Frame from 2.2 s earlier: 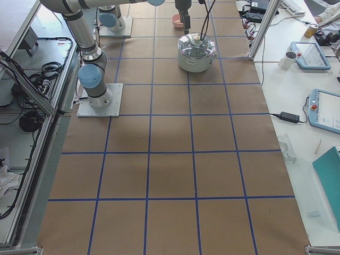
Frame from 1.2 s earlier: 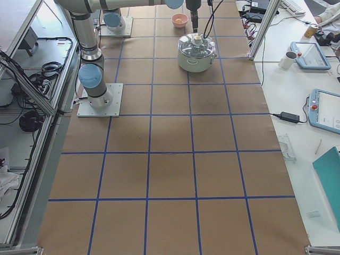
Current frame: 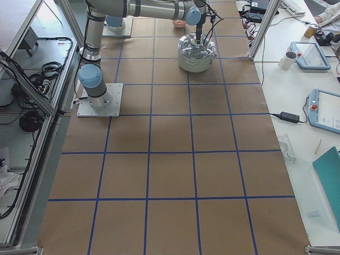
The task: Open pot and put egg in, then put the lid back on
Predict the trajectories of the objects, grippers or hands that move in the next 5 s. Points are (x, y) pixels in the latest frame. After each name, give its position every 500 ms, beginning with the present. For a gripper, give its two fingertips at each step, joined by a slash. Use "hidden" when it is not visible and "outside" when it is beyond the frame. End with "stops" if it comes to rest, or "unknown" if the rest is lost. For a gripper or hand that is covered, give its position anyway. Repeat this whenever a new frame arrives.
glass pot lid: (197, 45) (197, 44) (197, 43) (200, 52) (204, 60) (204, 74) (204, 85) (203, 88) stops
brown egg: (179, 21) (179, 21) (179, 21) hidden hidden hidden (182, 14) (186, 7) hidden hidden hidden
robot's left gripper: (181, 14)/(183, 20) (180, 15)/(182, 22) (180, 17)/(181, 23) (180, 18)/(181, 25) (179, 21)/(180, 25) (180, 20)/(180, 24) (182, 12)/(182, 15) (192, 6)/(192, 9) (202, 18)/(204, 21) (202, 40)/(203, 43) (198, 50)/(199, 53)
robot's right gripper: (200, 36)/(199, 44) (200, 38)/(198, 44) (200, 36)/(199, 41) (202, 36)/(202, 41) (207, 50)/(208, 56) (209, 65)/(211, 71) (207, 78)/(210, 85) stops

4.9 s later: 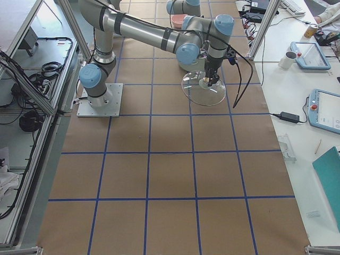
glass pot lid: (203, 88) (203, 88) (203, 88) (204, 83) (204, 63) (200, 43) (197, 41) (196, 45) stops
robot's left gripper: (198, 49)/(199, 52) (196, 51)/(198, 54) (196, 49)/(198, 54) (190, 32)/(192, 39) (180, 9)/(182, 15) outside outside stops
robot's right gripper: (207, 80)/(210, 86) (207, 80)/(210, 86) (207, 80)/(210, 86) (208, 75)/(210, 82) (208, 52)/(209, 58) (203, 33)/(203, 38) (199, 33)/(199, 38) (199, 38)/(199, 43) stops

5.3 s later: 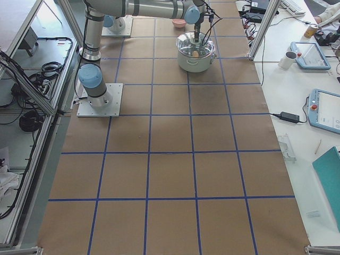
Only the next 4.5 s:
robot's right gripper: (198, 38)/(197, 42) (198, 38)/(198, 42) (199, 38)/(199, 42) (199, 38)/(199, 43) (199, 38)/(199, 43) (200, 38)/(200, 43) (204, 36)/(203, 42) (201, 33)/(202, 41) (184, 28)/(187, 39) (182, 31)/(185, 42)

